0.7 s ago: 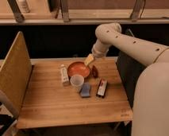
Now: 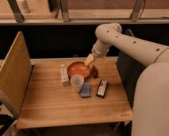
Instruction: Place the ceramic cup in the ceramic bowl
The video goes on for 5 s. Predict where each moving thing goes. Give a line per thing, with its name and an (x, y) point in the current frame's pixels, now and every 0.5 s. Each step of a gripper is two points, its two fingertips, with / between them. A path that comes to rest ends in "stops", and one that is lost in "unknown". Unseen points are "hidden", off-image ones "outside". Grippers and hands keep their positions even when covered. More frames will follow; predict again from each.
robot's right gripper: (85, 65)/(98, 59) (85, 65)/(98, 59) (85, 65)/(98, 59) (85, 65)/(98, 59) (79, 73)/(91, 63) (76, 76)/(88, 67) (75, 79)/(86, 71) (75, 80)/(86, 72) (75, 82)/(87, 74) (76, 82)/(82, 78) (78, 79)/(79, 79)

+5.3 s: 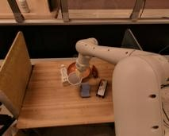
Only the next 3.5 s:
translucent white cup: (75, 80) (72, 73) (71, 70) (73, 69) (76, 69) (77, 68) (77, 70) (79, 69)
robot's right gripper: (77, 77)/(78, 76) (74, 69)/(75, 69) (73, 65)/(73, 65) (74, 64)/(75, 64) (77, 64)/(79, 63) (76, 67)/(84, 63) (73, 68)/(82, 63) (76, 65)/(86, 60)

